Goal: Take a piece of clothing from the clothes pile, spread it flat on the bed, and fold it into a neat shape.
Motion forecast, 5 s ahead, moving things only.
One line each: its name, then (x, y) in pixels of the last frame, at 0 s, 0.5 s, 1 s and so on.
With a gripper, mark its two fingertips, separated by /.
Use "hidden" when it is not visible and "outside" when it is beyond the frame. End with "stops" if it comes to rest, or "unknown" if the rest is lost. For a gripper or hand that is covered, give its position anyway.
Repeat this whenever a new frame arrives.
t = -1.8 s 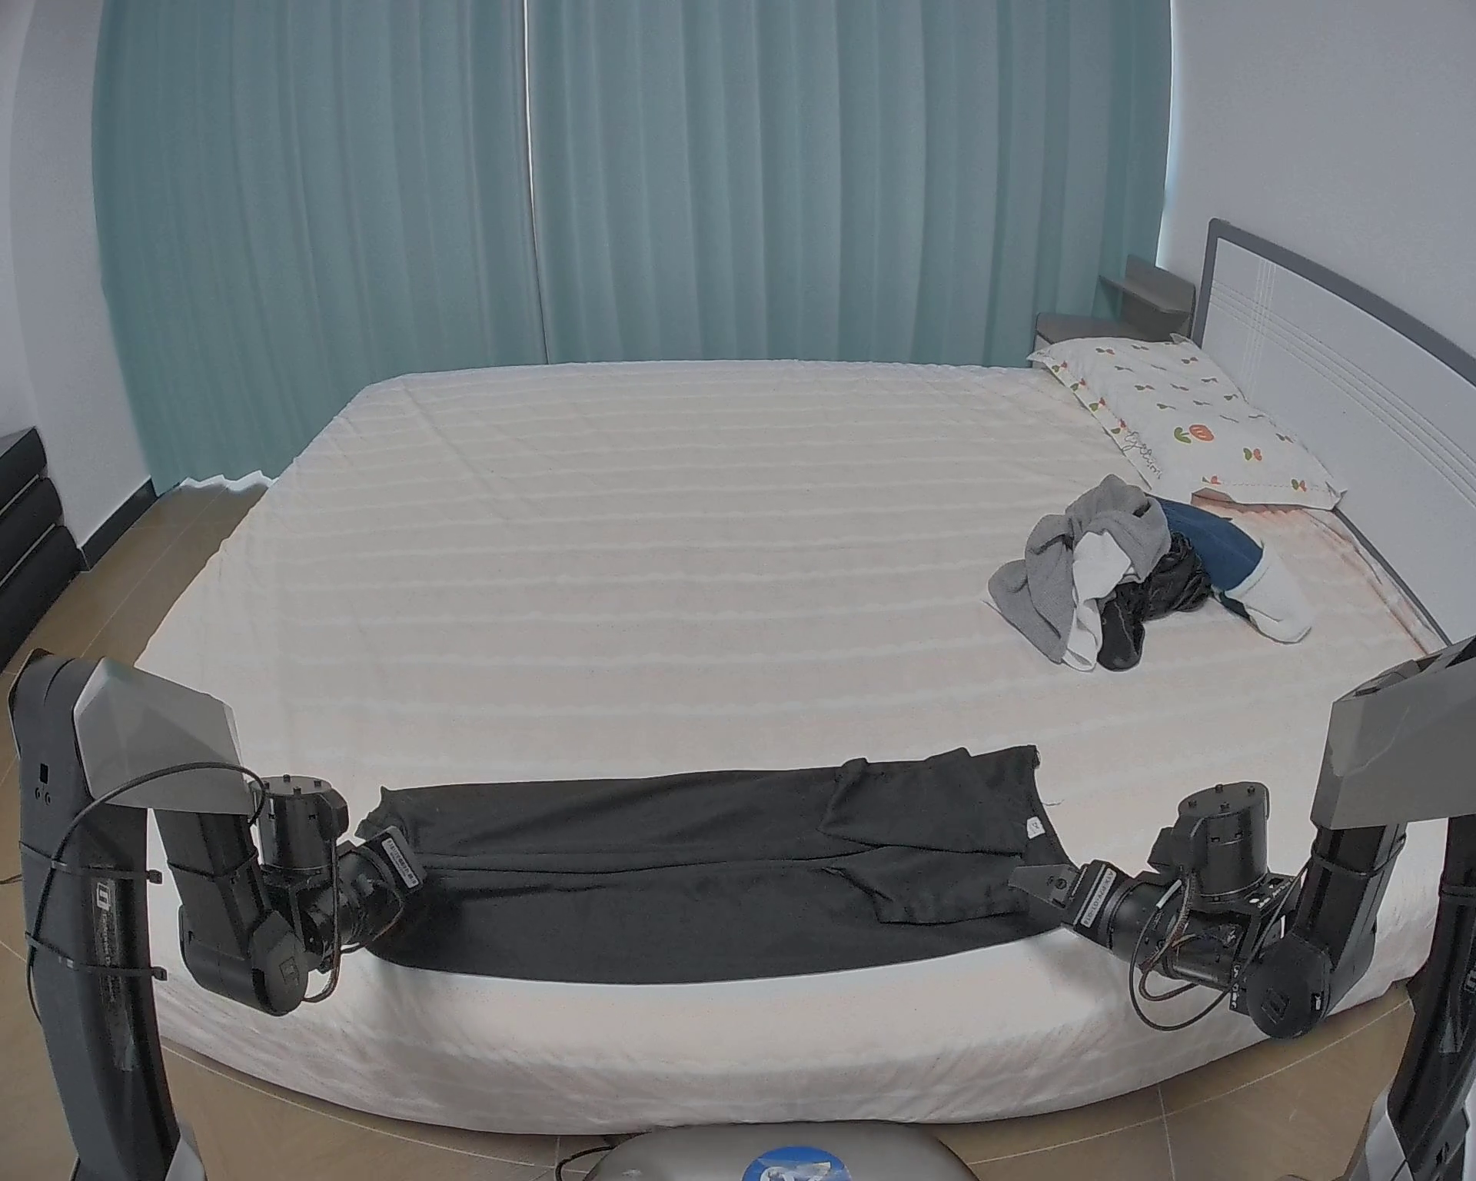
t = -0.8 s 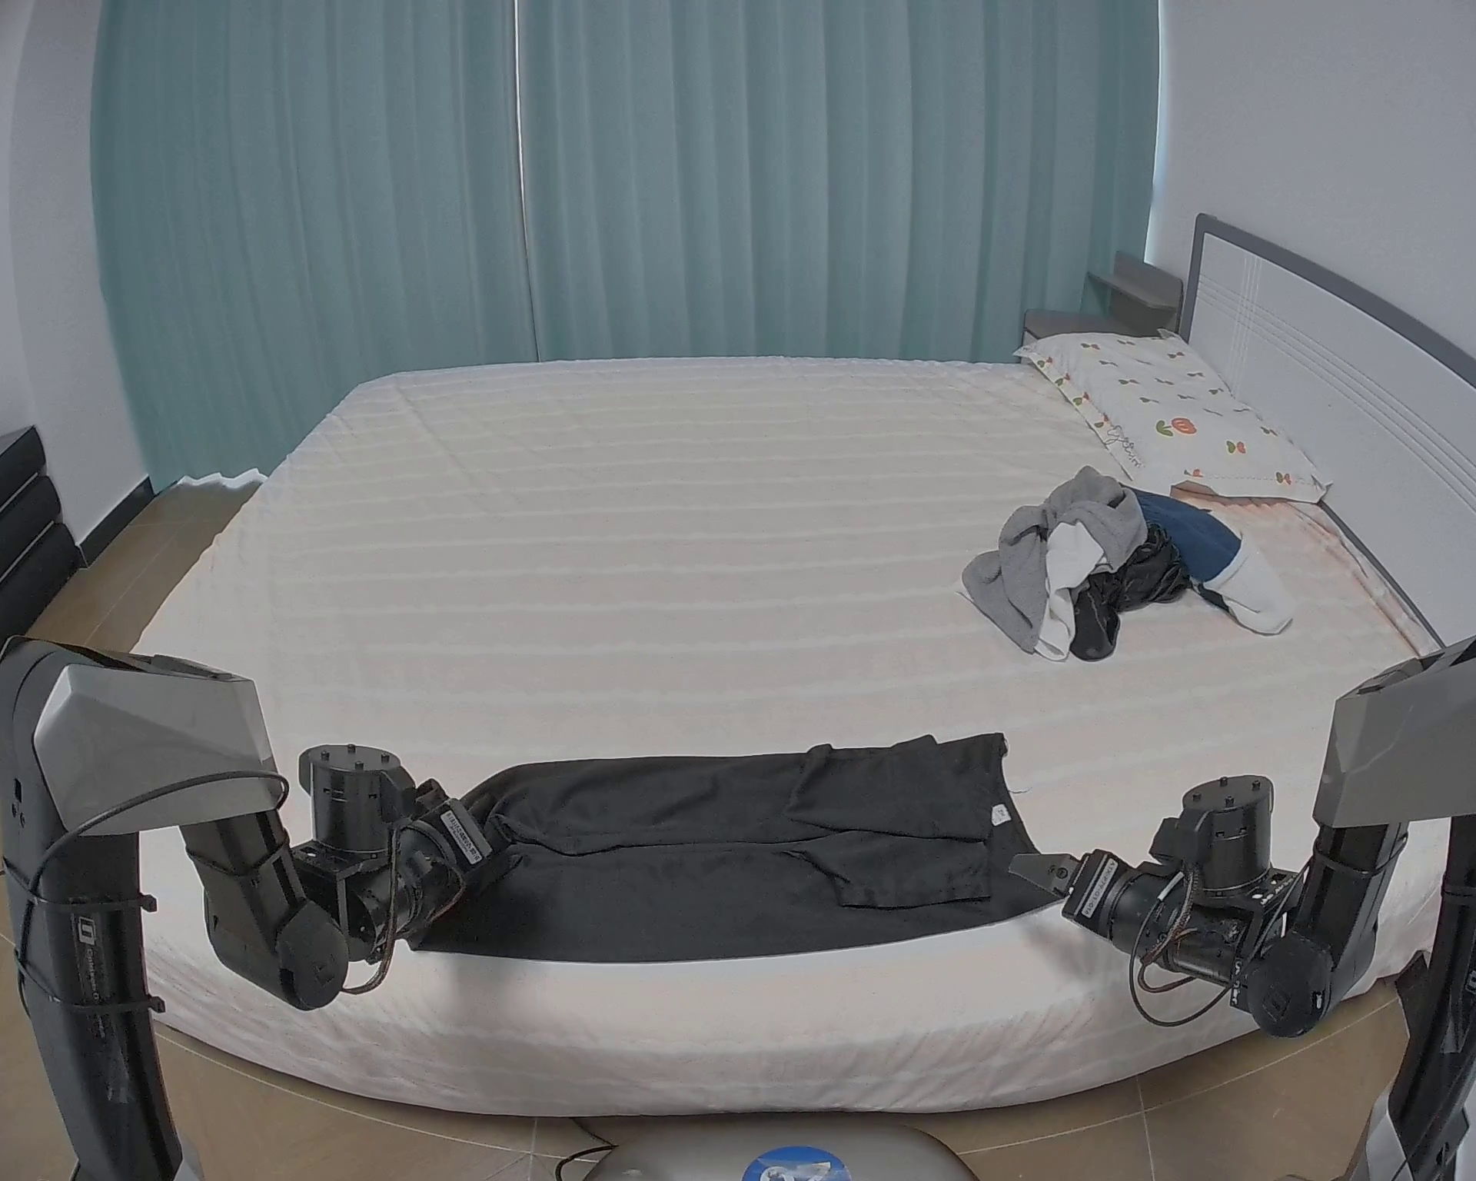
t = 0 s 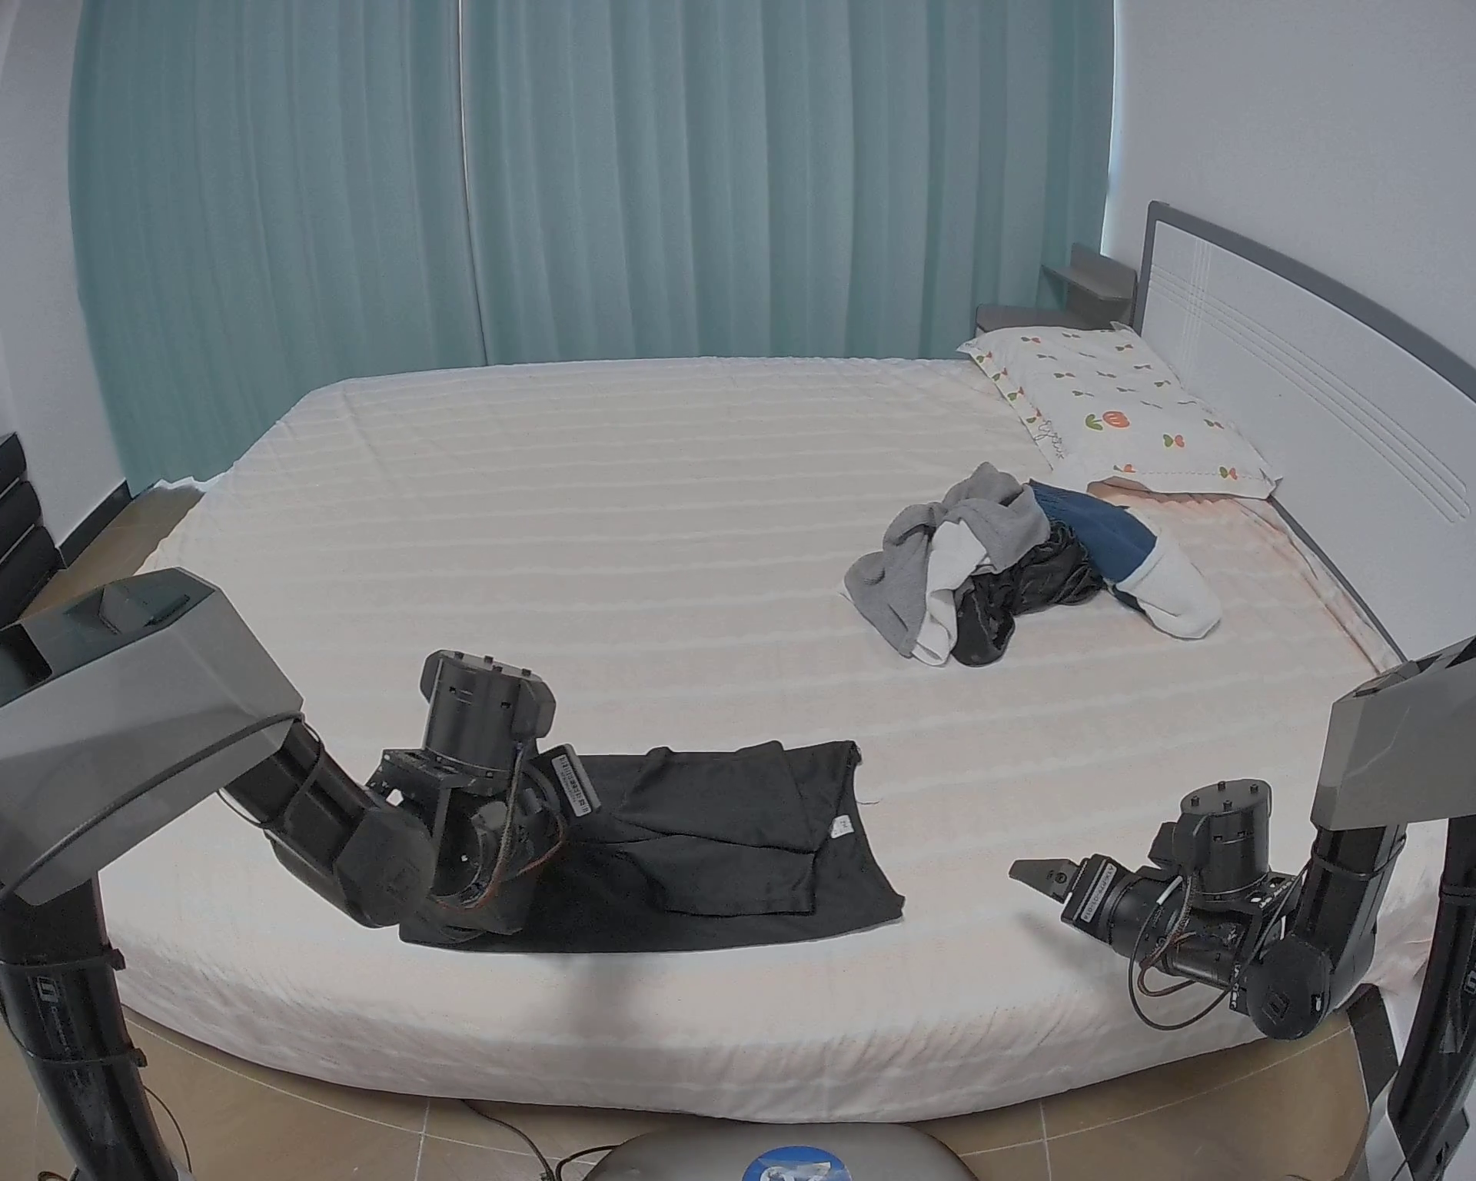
black garment: (657, 849) (597, 847) (560, 867) (563, 866) (563, 864) (588, 865) (673, 868) (777, 870) (843, 880) (848, 912) (852, 932)
robot's left gripper: (546, 787)/(554, 784) (645, 766)/(653, 762) (633, 795)/(703, 758) (565, 774)/(661, 709) (490, 828)/(546, 731) (453, 848)/(487, 747) (451, 864)/(484, 764) stops
robot's right gripper: (1019, 858)/(1089, 901) (1014, 862)/(1084, 905) (1010, 867)/(1082, 909) (1008, 872)/(1080, 914) (1009, 873)/(1081, 913) (997, 855)/(1066, 895) (997, 854)/(1064, 896) (997, 836)/(1062, 881) (996, 813)/(1059, 860) (992, 869)/(1064, 902) (1036, 946)/(1041, 947)

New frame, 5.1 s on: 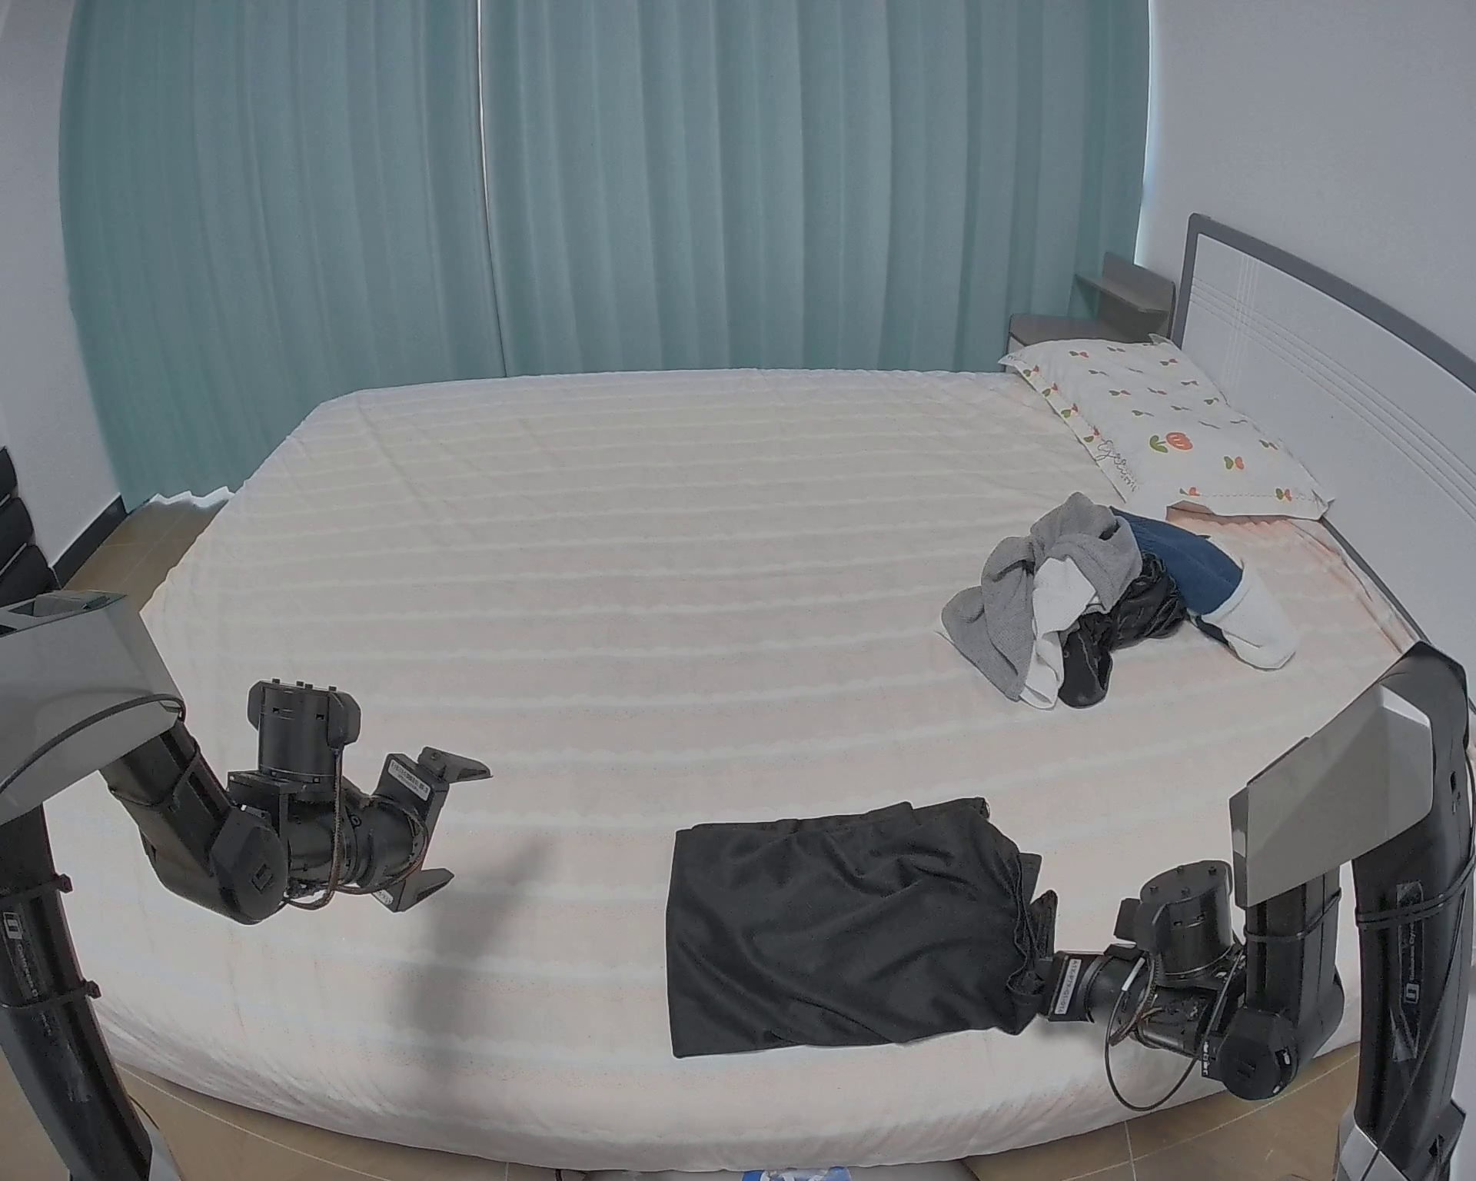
robot's right gripper: (1043, 954)/(1048, 955) (1077, 959)/(1089, 958) (1050, 871)/(1131, 887) (1028, 755)/(1081, 811) (974, 758)/(1025, 814) (963, 785)/(993, 814) (1005, 763)/(1008, 766) (991, 788)/(1041, 827) (997, 825)/(1010, 835) (1016, 806)/(1019, 808) (956, 795)/(1022, 832)

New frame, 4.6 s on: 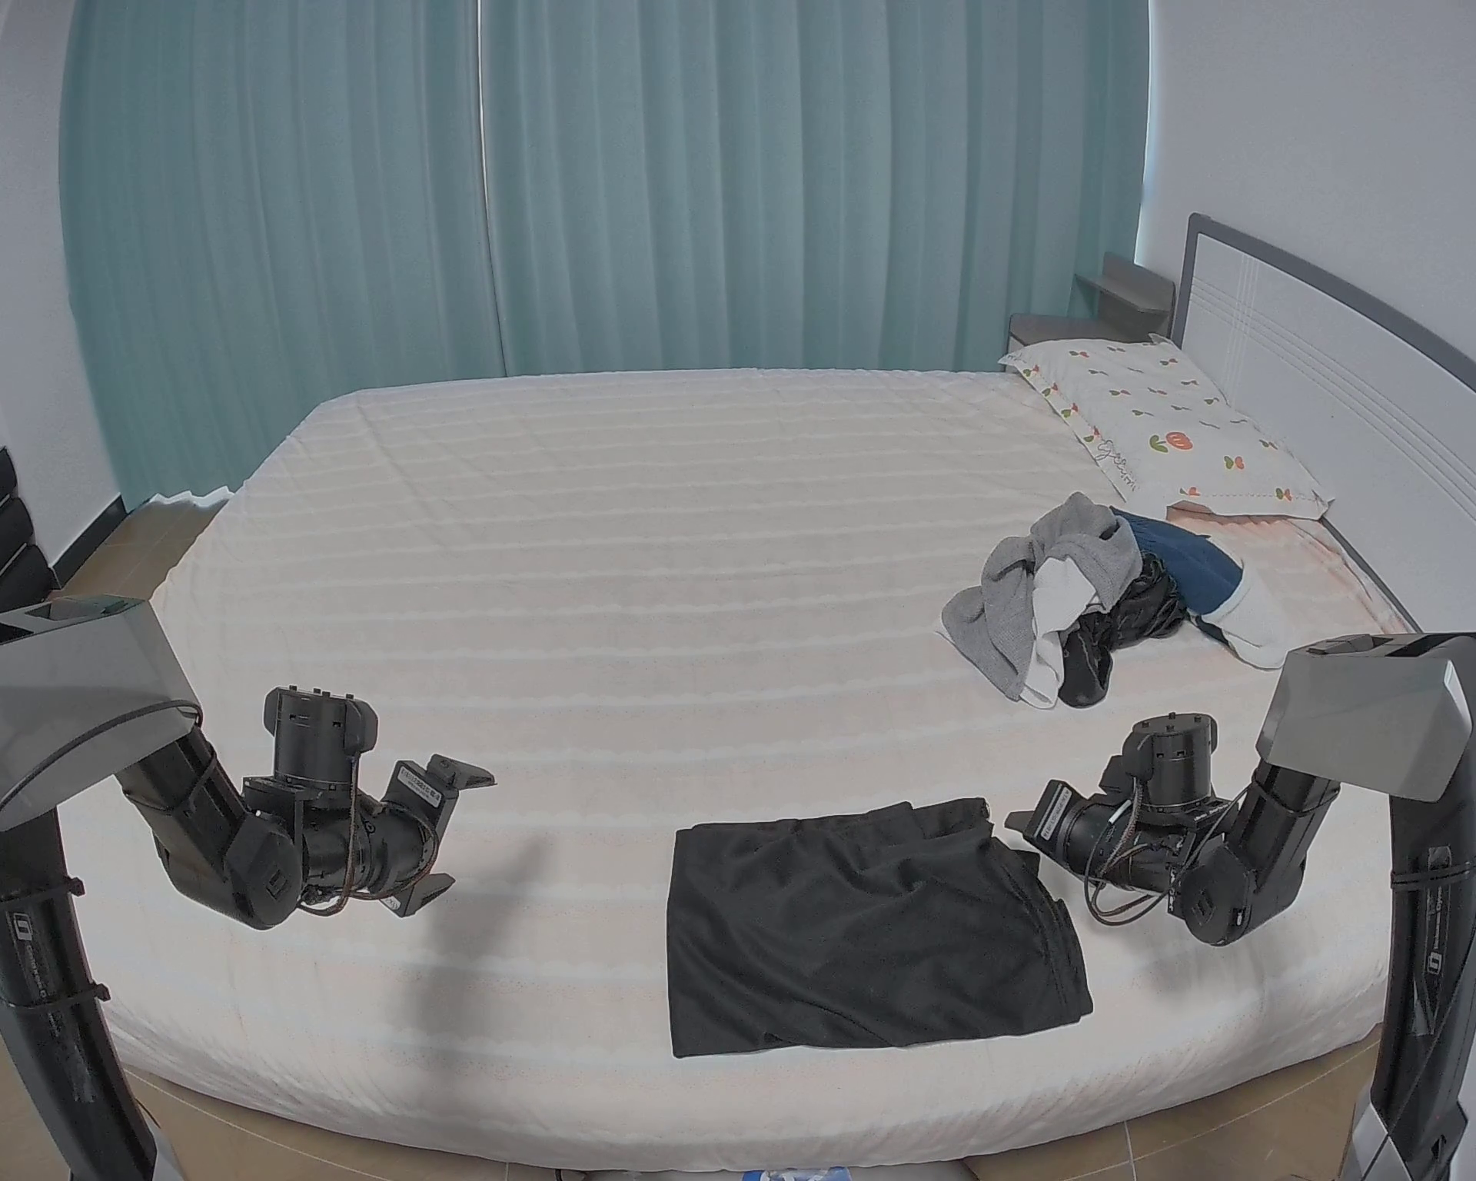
robot's right gripper: (1012, 809)/(1016, 811) (956, 793)/(1026, 831) (935, 804)/(1007, 828) (968, 796)/(973, 797) (982, 783)/(992, 786) (973, 764)/(1038, 802) (987, 826)/(1048, 853) (1022, 861)/(1026, 863) (1035, 853)/(1038, 855) (1004, 857)/(1061, 879) (1021, 880)/(1032, 884)

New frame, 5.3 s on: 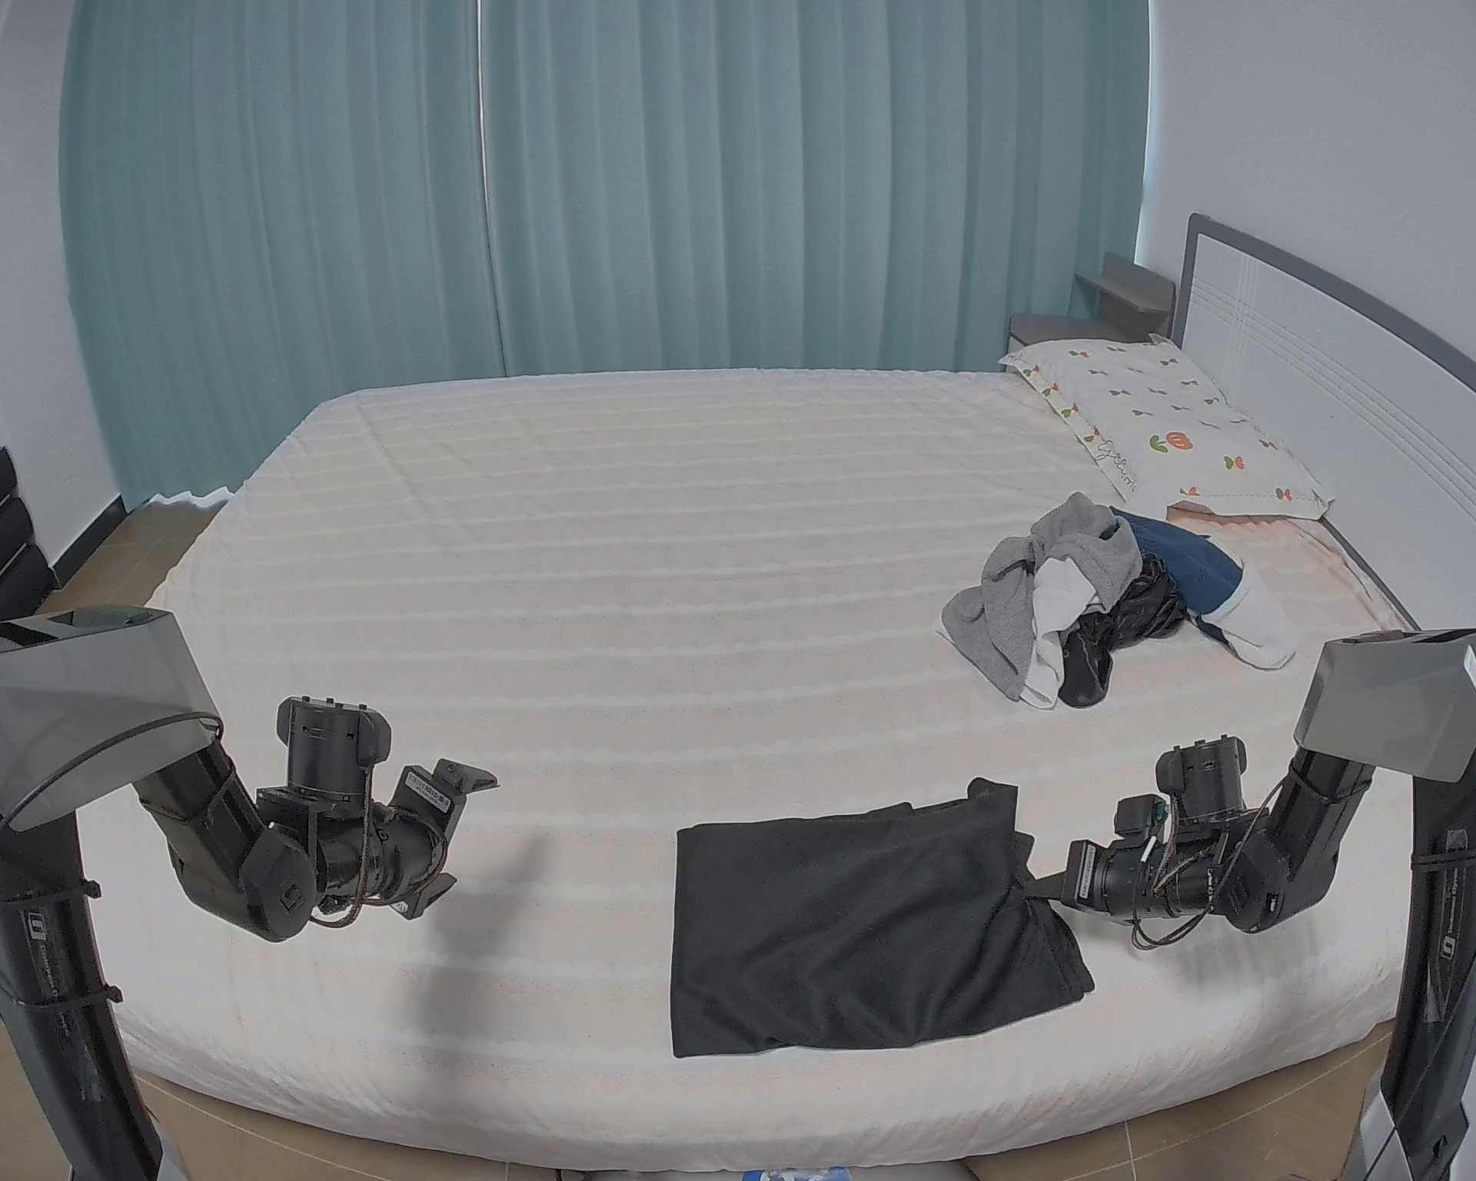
robot's right gripper: (1028, 879)/(1032, 880) (1067, 877)/(1070, 878) (1046, 873)/(1104, 881) (1042, 805)/(1109, 834) (1011, 797)/(1082, 823) (1004, 813)/(1043, 825) (1031, 802)/(1035, 804) (990, 805)/(1059, 838) (1016, 832)/(1020, 834) (1042, 800)/(1046, 802) (1021, 770)/(1077, 803)

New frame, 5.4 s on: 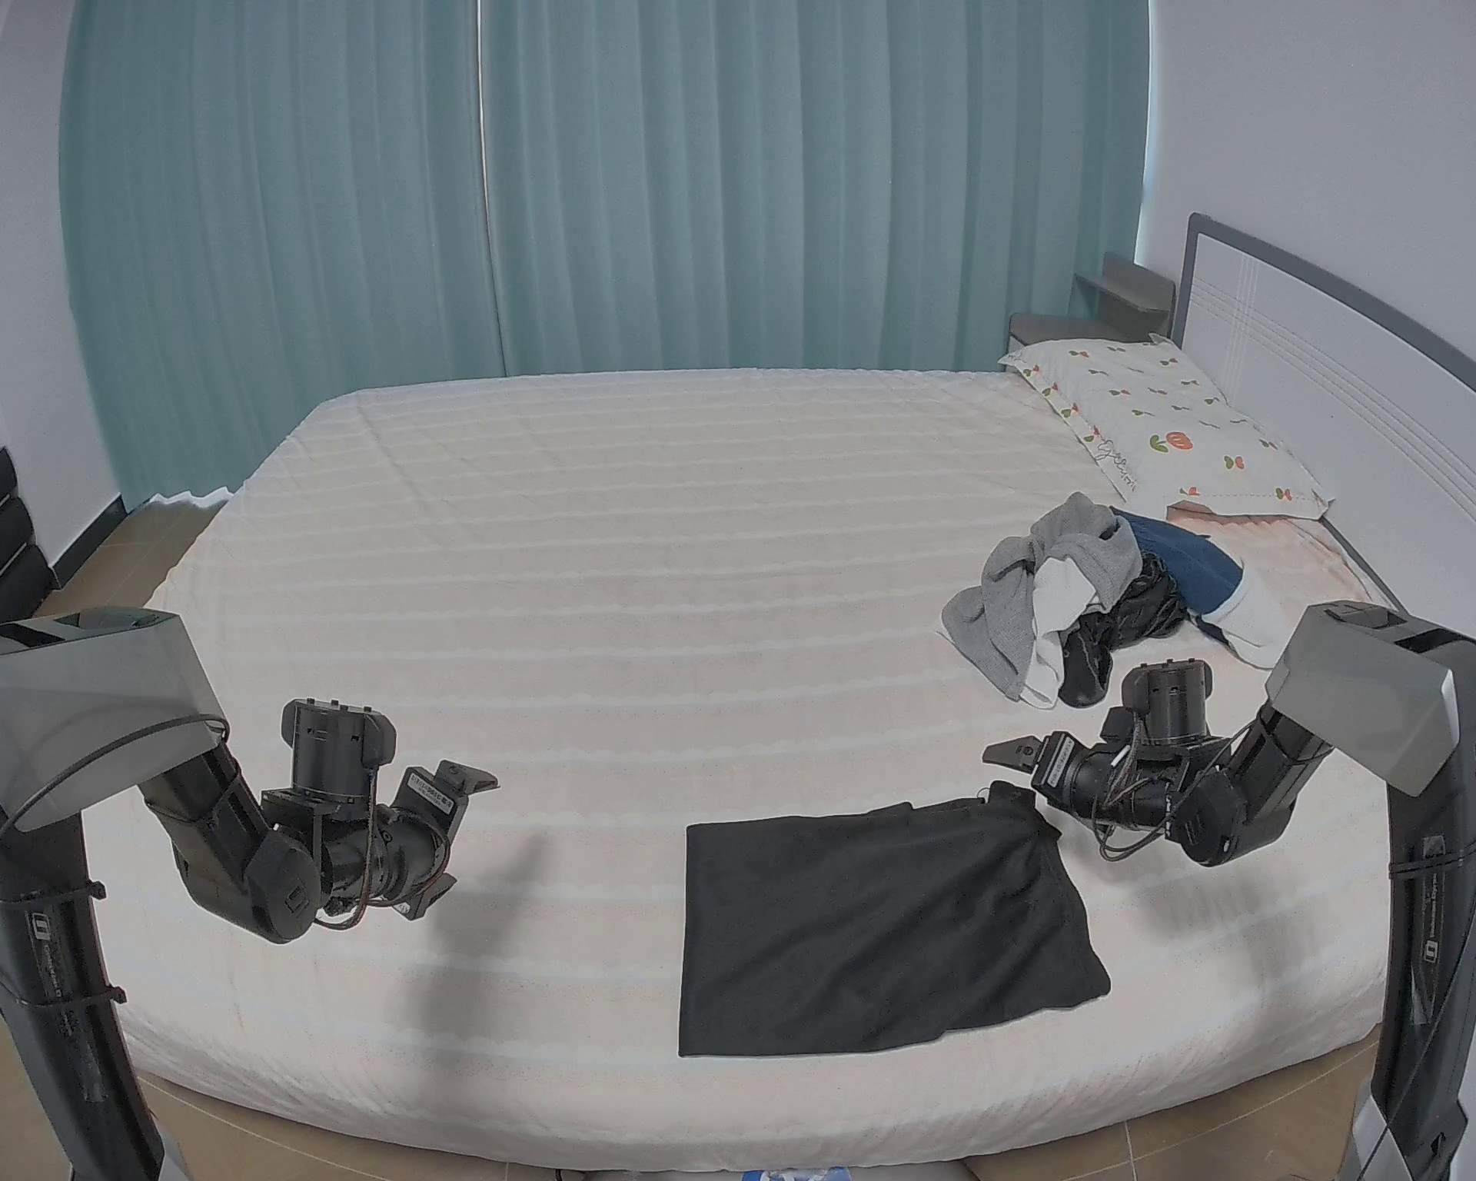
black garment: (886, 925) (886, 923) (890, 920) (890, 920) (888, 908) (884, 894) (884, 886) (890, 886) (894, 888) (899, 889) (882, 892)
robot's left gripper: (454, 875)/(494, 781) (454, 875)/(494, 782) (454, 875)/(494, 782) (454, 874)/(494, 781) (455, 874)/(494, 780) (455, 877)/(495, 784) (455, 877)/(496, 784) (455, 877)/(496, 784) (455, 877)/(495, 784) (459, 875)/(499, 781) (523, 895)/(566, 796)
robot's right gripper: (991, 745)/(1053, 789) (1016, 764)/(1019, 767) (1025, 764)/(1029, 766) (1019, 732)/(1079, 780) (1057, 816)/(1123, 863) (1039, 895)/(1107, 929) (1079, 920)/(1083, 922) (1095, 937)/(1100, 938) (1107, 948)/(1112, 949) (1082, 858)/(1145, 899) (1088, 786)/(1136, 843)

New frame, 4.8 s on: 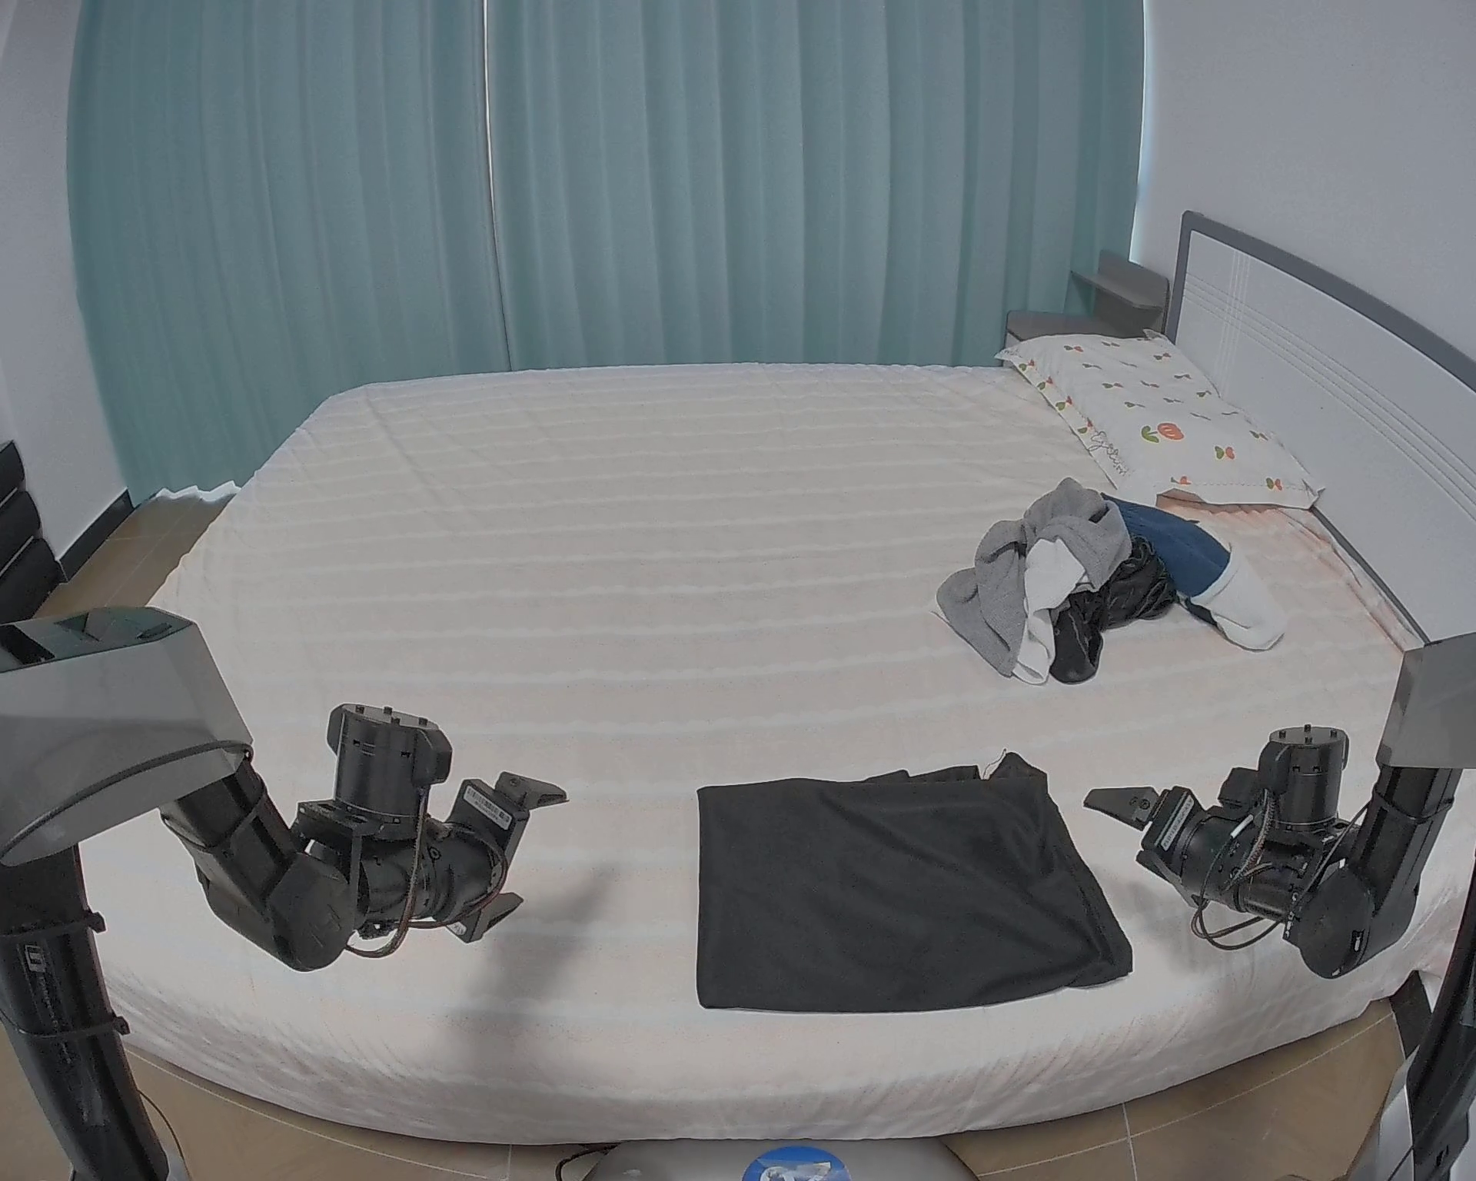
black garment: (902, 890) (845, 895) (772, 903) (770, 907) (770, 907) (770, 904) (769, 902) (766, 898) (766, 903) (763, 910) (763, 916)
robot's left gripper: (516, 893)/(557, 793) (527, 896)/(571, 797) (532, 900)/(611, 836) (540, 900)/(626, 856) (558, 903)/(642, 861) (589, 895)/(619, 880) (593, 888)/(600, 885) (585, 888)/(591, 885) (579, 885)/(585, 882) stops
robot's right gripper: (1094, 789)/(1143, 847) (1080, 794)/(1129, 848) (1069, 815)/(1120, 867) (1059, 827)/(1115, 876) (1059, 825)/(1115, 874) (1059, 827)/(1115, 874) (1058, 831)/(1115, 878) (1059, 833)/(1116, 879) (1057, 837)/(1114, 883) stops

